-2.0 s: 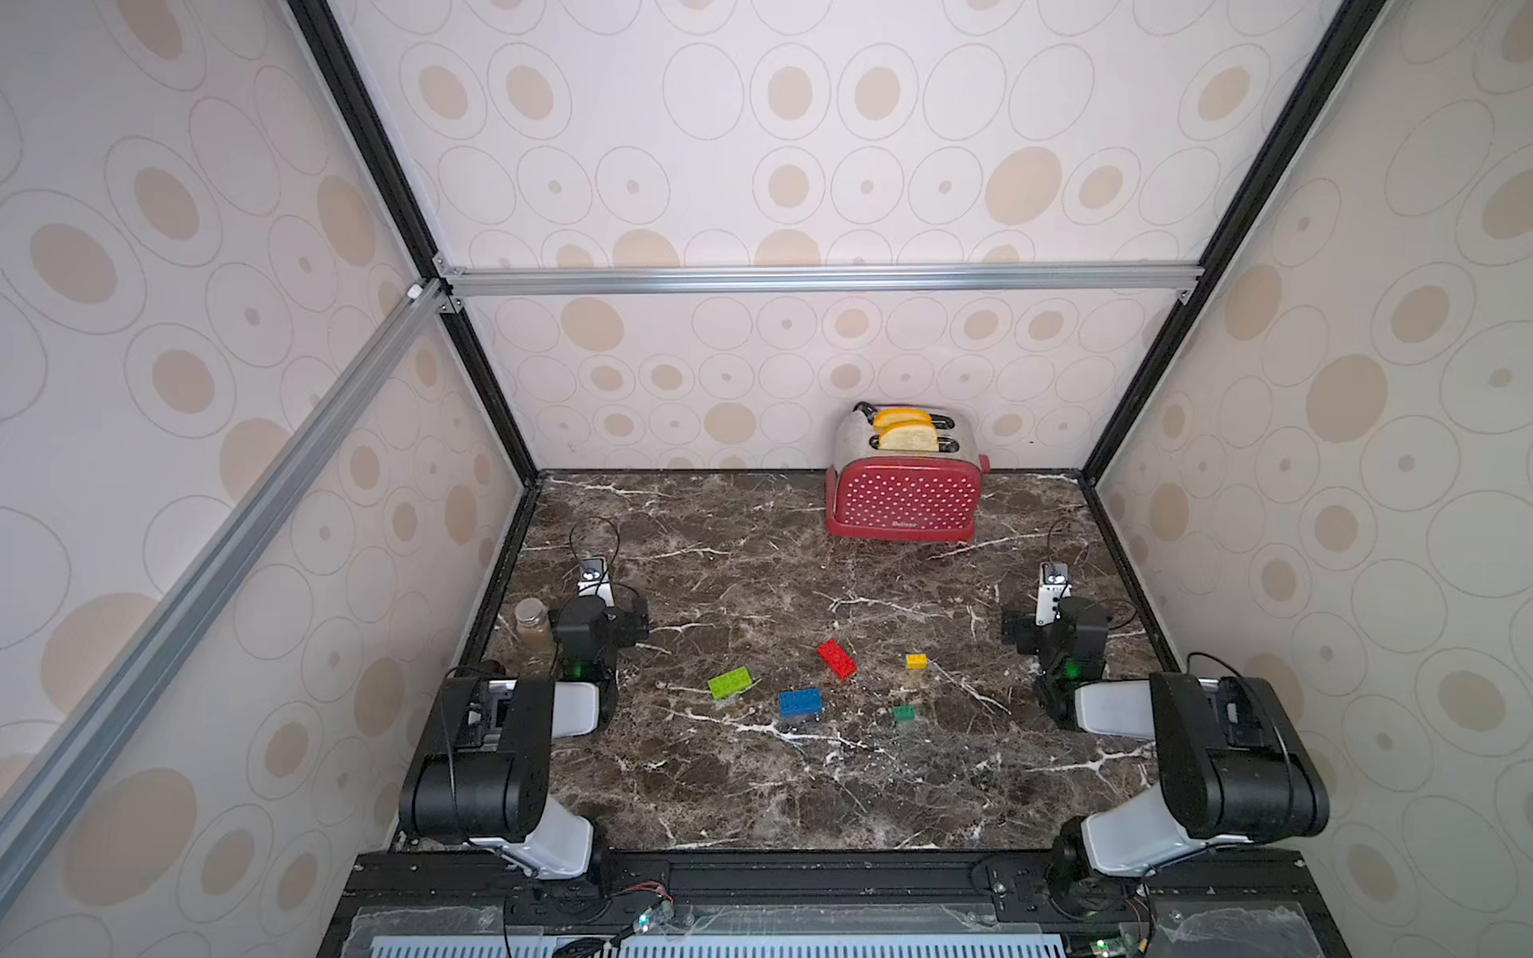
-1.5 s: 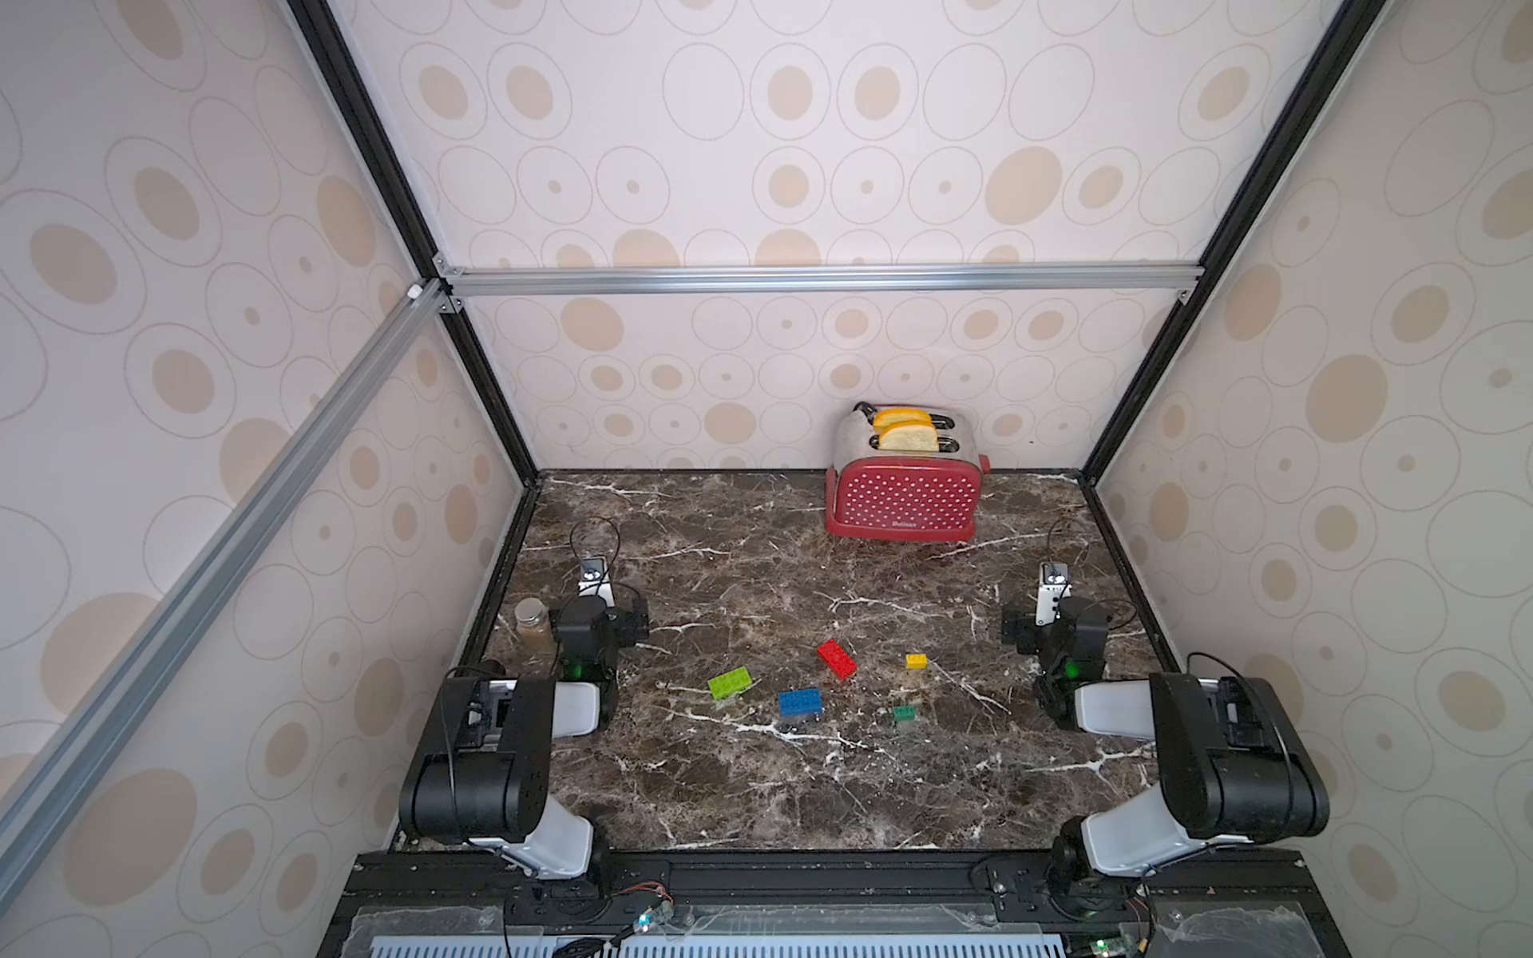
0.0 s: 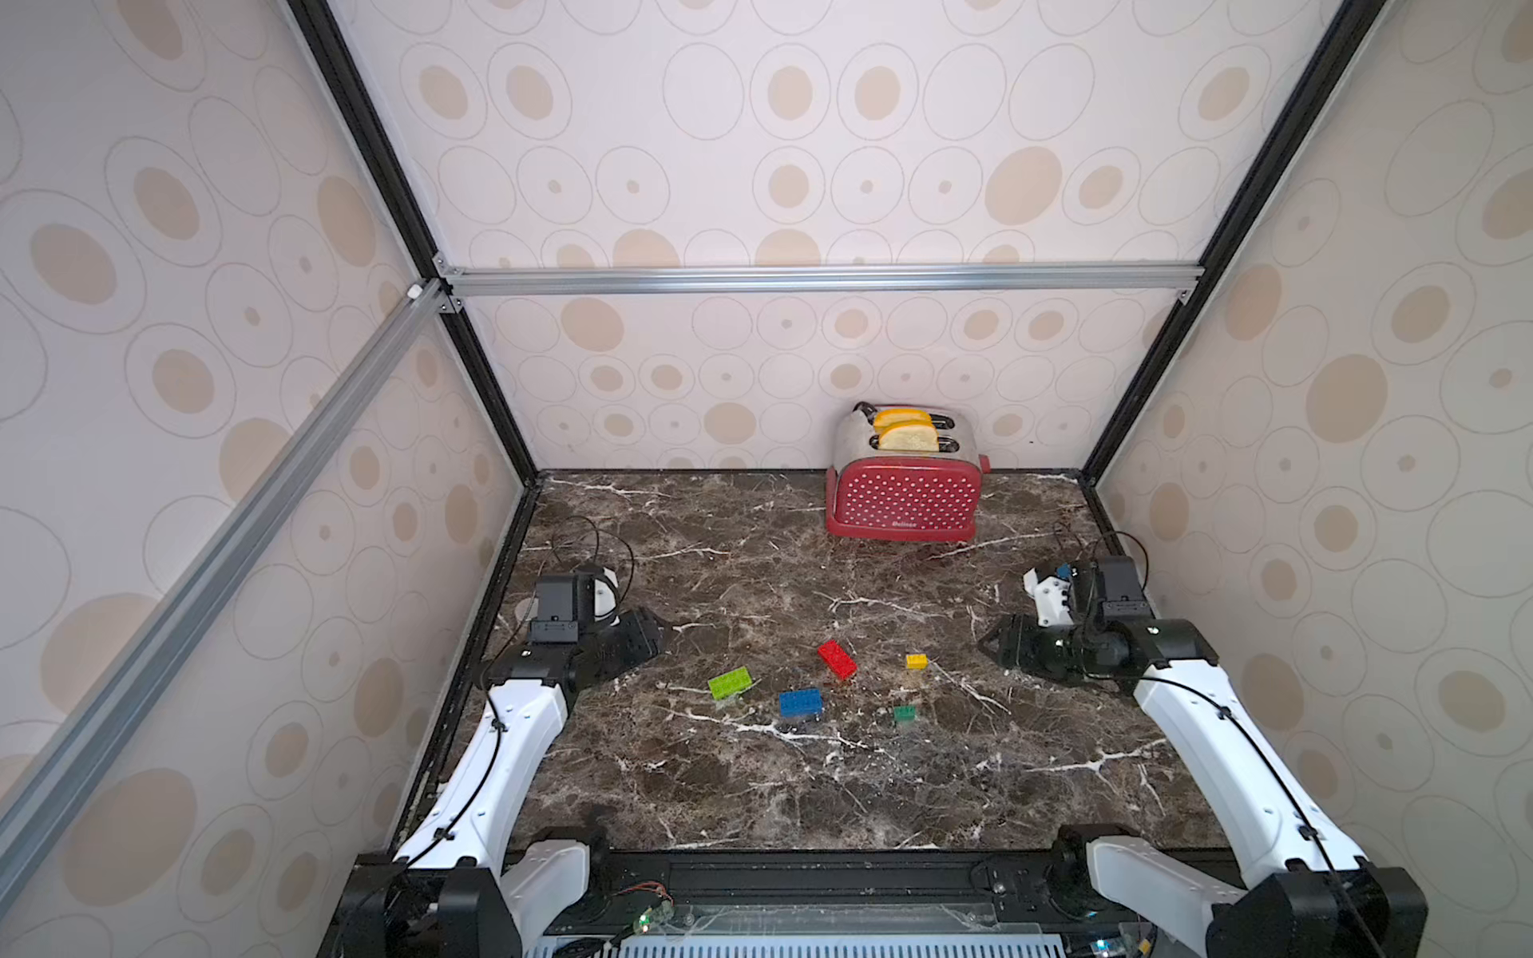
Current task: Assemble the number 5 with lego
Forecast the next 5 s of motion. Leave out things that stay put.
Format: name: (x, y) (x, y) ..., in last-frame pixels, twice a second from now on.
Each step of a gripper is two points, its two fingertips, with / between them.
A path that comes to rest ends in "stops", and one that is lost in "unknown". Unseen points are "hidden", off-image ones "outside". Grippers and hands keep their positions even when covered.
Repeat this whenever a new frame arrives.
small yellow brick: (917, 661) (917, 661) (917, 661) (914, 660) (911, 658) (908, 657) (911, 659) (915, 663) (907, 665) (865, 677) (833, 687)
robot's left gripper: (645, 644)/(671, 628) (662, 674)/(686, 658) (662, 676)/(686, 659) (661, 677)/(686, 660) (660, 677)/(684, 660) (660, 677)/(684, 661) (661, 678)/(684, 662) (661, 678)/(685, 662) (684, 687)/(705, 675) stops
robot's right gripper: (981, 642)/(1010, 656) (935, 667)/(967, 684) (914, 655)/(942, 675) (900, 639)/(925, 659) (904, 658)/(933, 678) (896, 641)/(916, 655) (902, 652)/(919, 663) (911, 659)/(919, 663) (900, 659)/(909, 661) (857, 672)/(866, 672) (827, 683)/(835, 682)

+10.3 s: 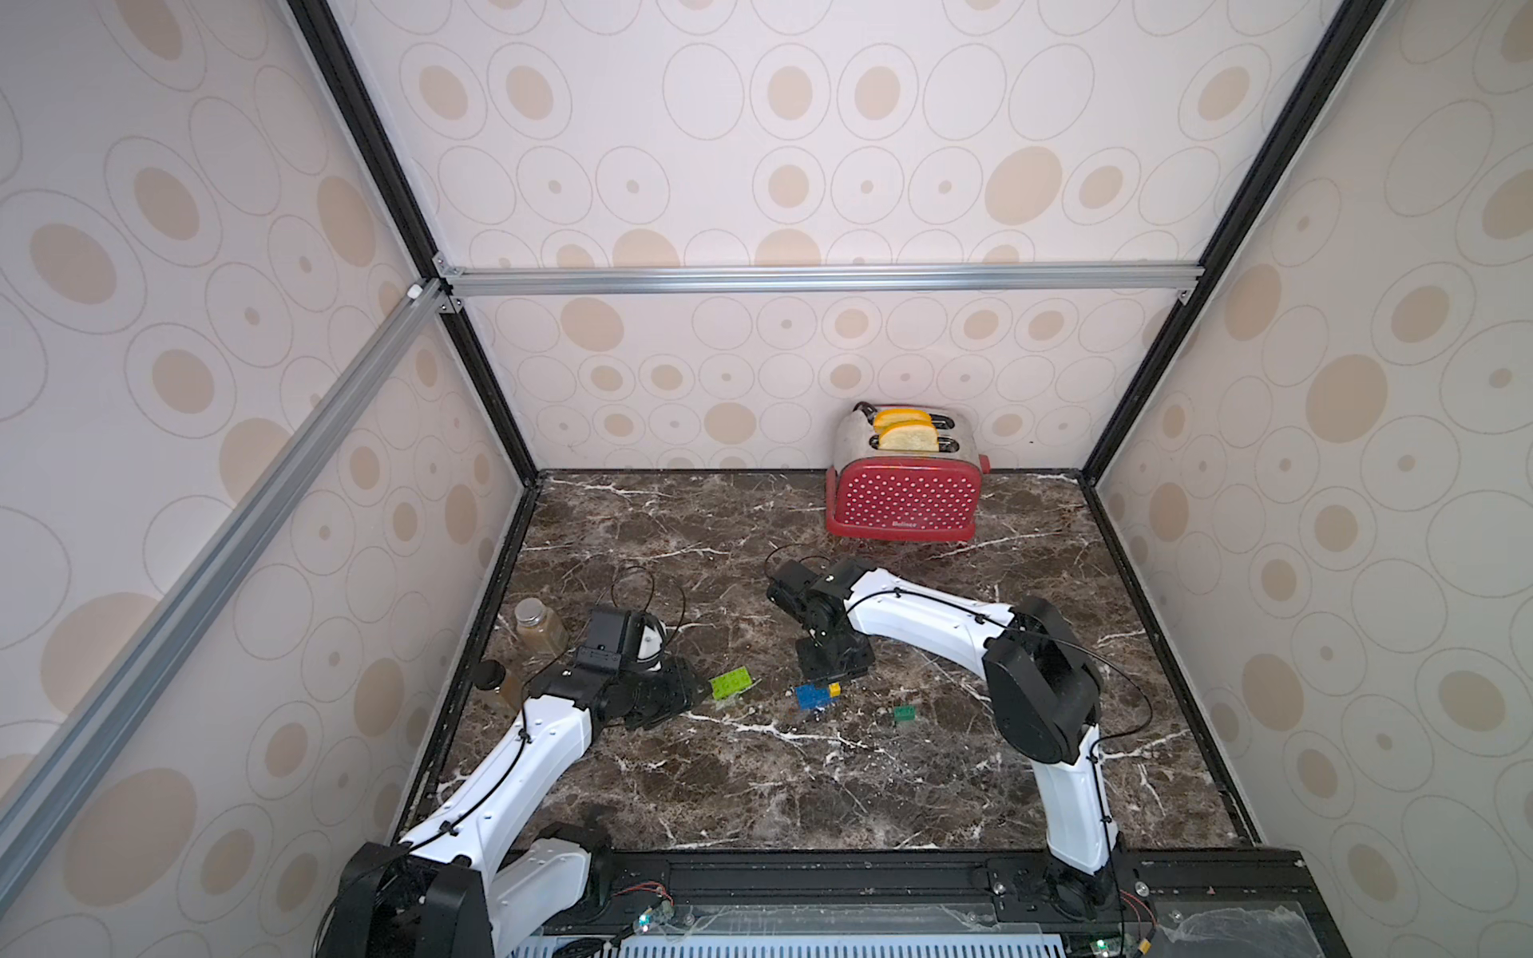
robot's right gripper: (823, 682)/(843, 679) (857, 670)/(879, 669) (903, 712)/(931, 717) (891, 722)/(917, 732) (882, 696)/(905, 705) (892, 704)/(911, 709) (903, 710)/(912, 711) (905, 710)/(920, 711) (908, 713)/(918, 713) (888, 671)/(896, 671) (874, 656)/(883, 656)

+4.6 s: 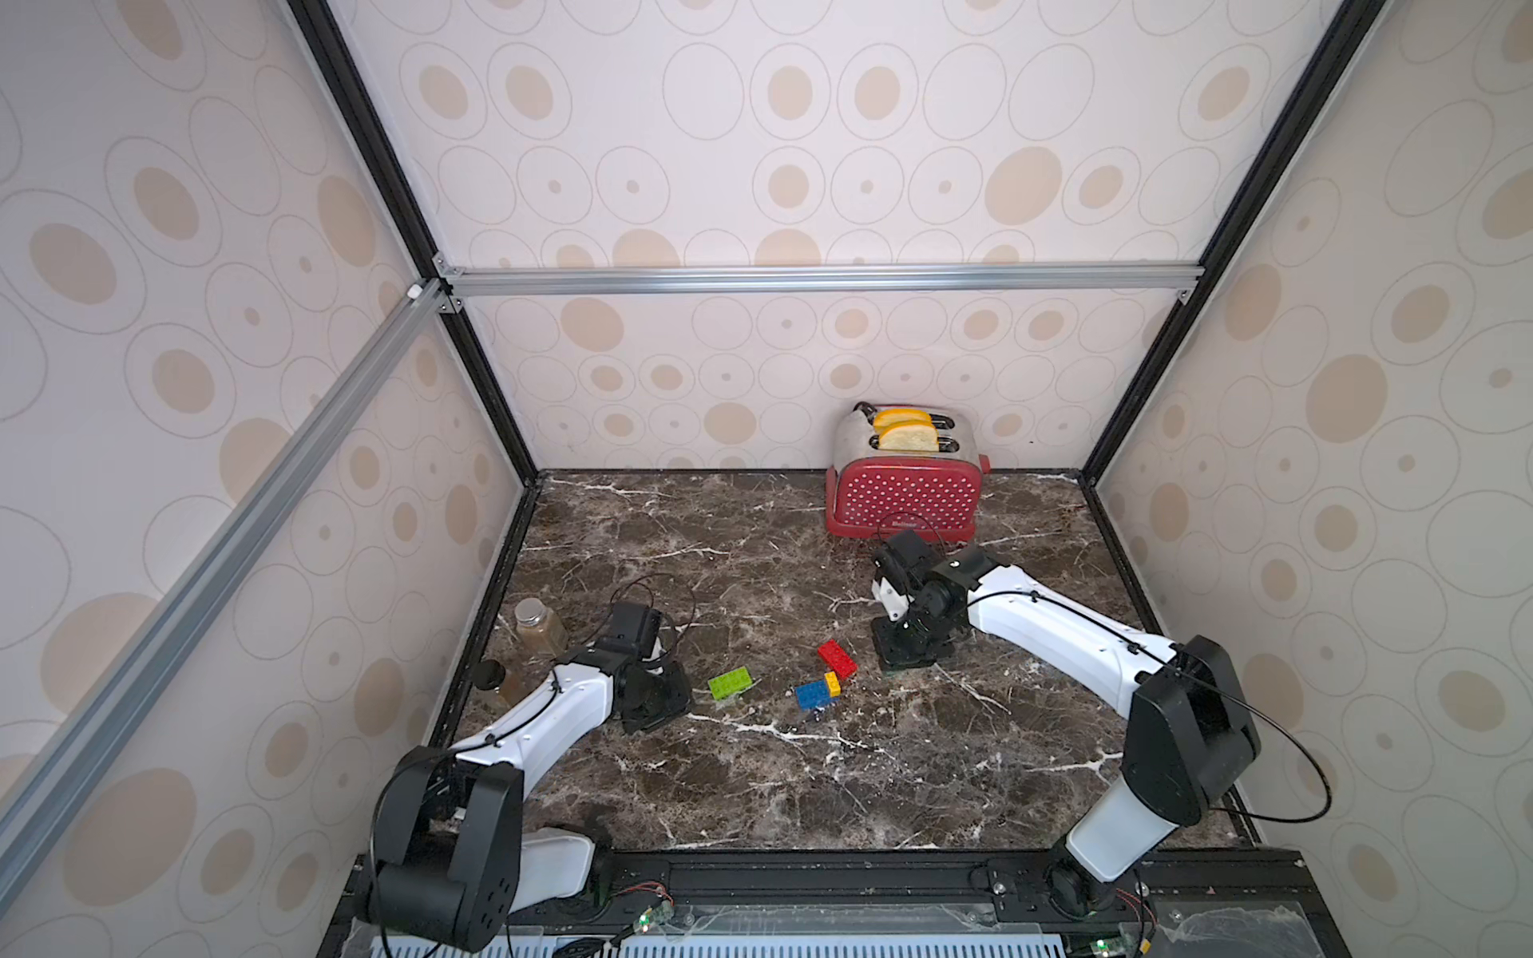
robot's left gripper: (681, 712)/(695, 704) (693, 691)/(702, 686) (714, 682)/(722, 677) (711, 690)/(720, 685) (719, 696)/(726, 692) (725, 703)/(733, 699) (696, 694)/(709, 688) (677, 700)/(691, 692) stops
robot's right gripper: (883, 665)/(891, 665) (872, 655)/(880, 655) (859, 649)/(867, 649) (827, 647)/(834, 647) (817, 654)/(825, 653) (806, 656)/(813, 656) (782, 663)/(790, 662) (768, 674)/(776, 673) stops

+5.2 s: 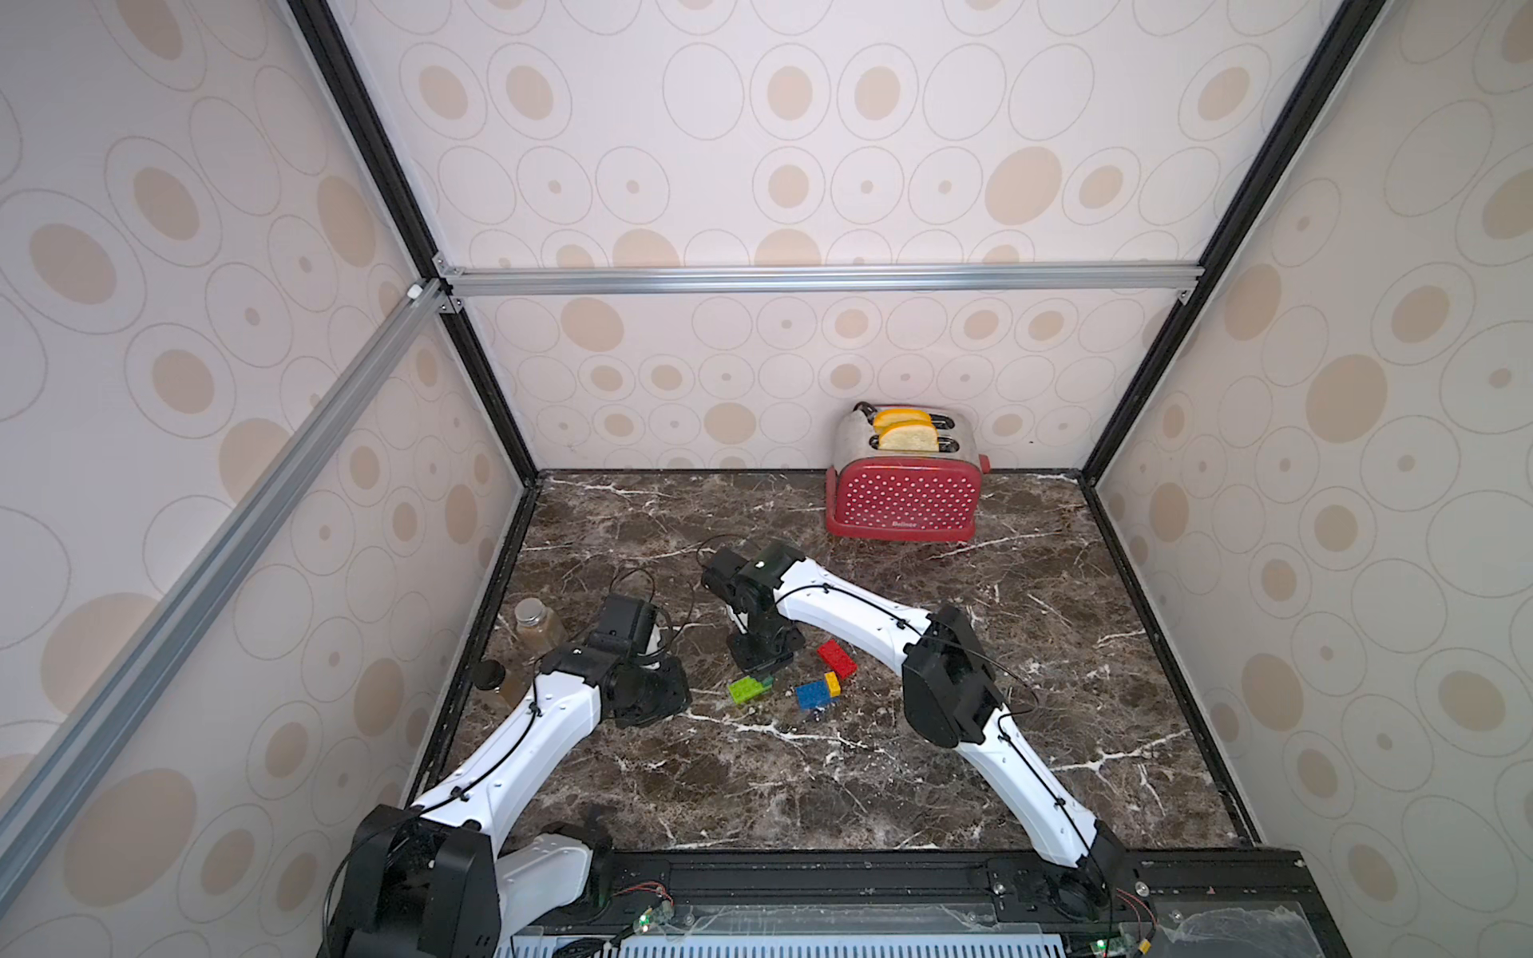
small dark green brick: (762, 680) (762, 683) (794, 649) (800, 642) stops
lime green brick: (747, 687) (747, 690) (777, 656) (783, 649) stops
robot's left gripper: (676, 704)/(690, 697) (676, 705)/(690, 697) (675, 705)/(690, 697) (674, 704)/(689, 697) (673, 704)/(688, 697) (676, 703)/(697, 693) (688, 699)/(711, 687) (689, 701)/(711, 689) (688, 705)/(711, 693) (690, 708)/(711, 697) (708, 684)/(723, 675)
robot's right gripper: (760, 679)/(768, 676) (760, 680)/(768, 677) (785, 652)/(793, 650) (794, 643)/(801, 641) (794, 638)/(811, 634) (828, 640)/(855, 631) (832, 668)/(862, 657) (827, 663)/(856, 654) (835, 669)/(858, 662) (848, 665)/(866, 660) (861, 666)/(878, 661)

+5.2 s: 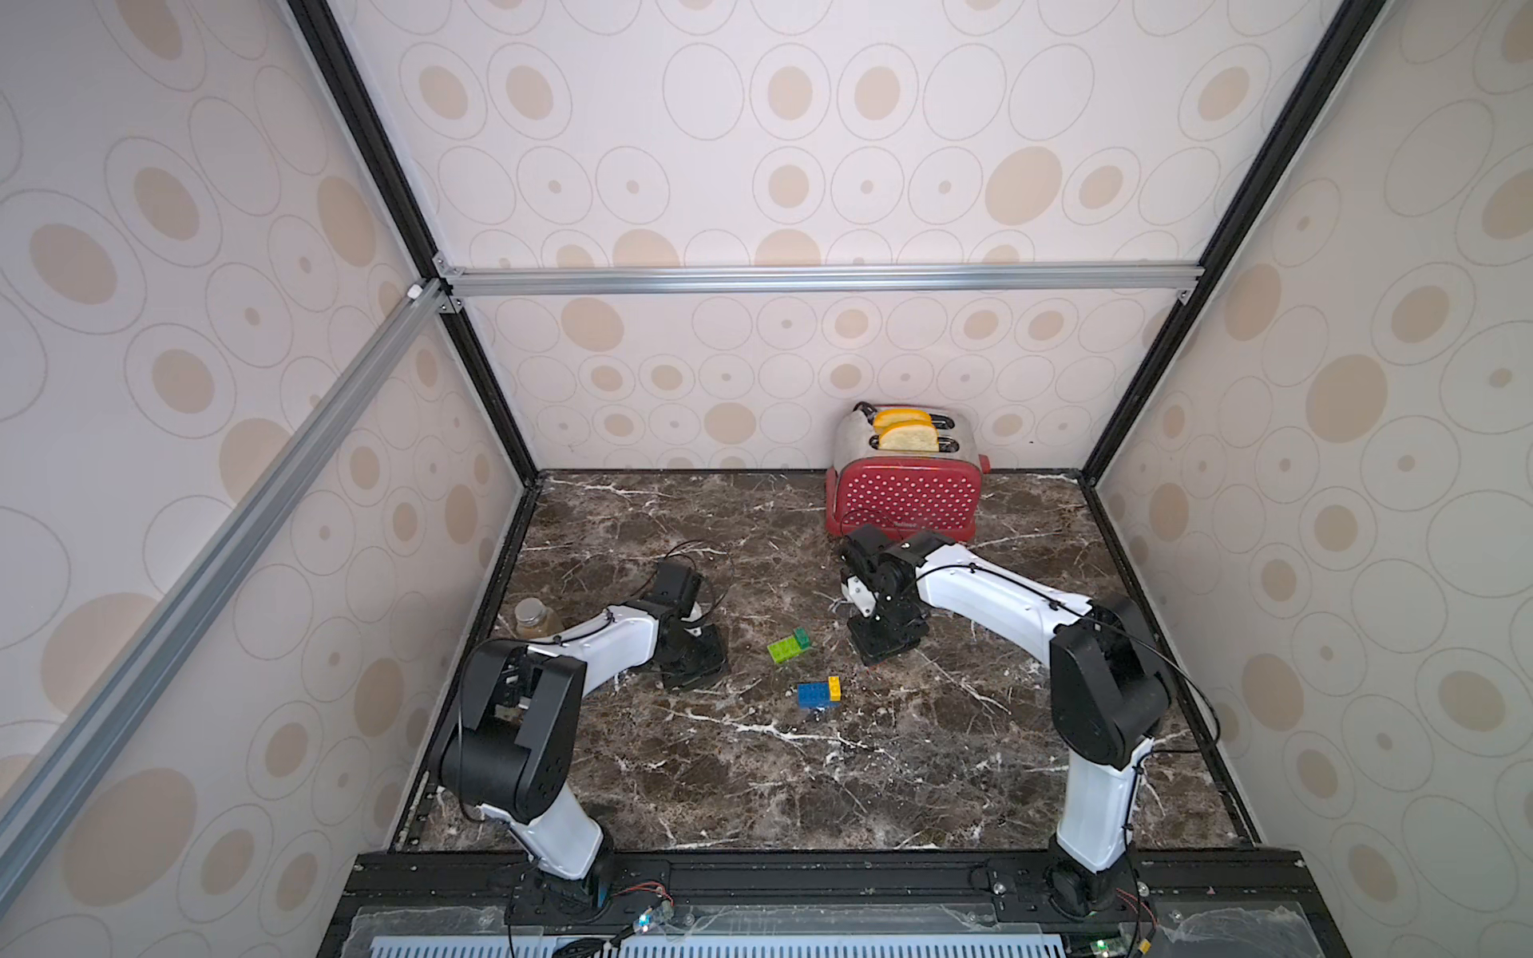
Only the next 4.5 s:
red brick: hidden hidden hidden hidden (865, 630) (840, 616) (823, 614) (810, 622) stops
robot's left gripper: (719, 677)/(731, 670) (742, 657)/(749, 653) (767, 649)/(773, 645) (781, 638)/(788, 634) (767, 640)/(778, 635) (720, 653)/(734, 647) (693, 674)/(709, 668) (684, 686)/(701, 681) stops
robot's right gripper: (866, 661)/(883, 656) (881, 665)/(899, 661) (887, 668)/(905, 664) (885, 667)/(903, 663) (871, 650)/(887, 644) (844, 632)/(857, 622) (831, 627)/(840, 615) (819, 640)/(827, 628) stops

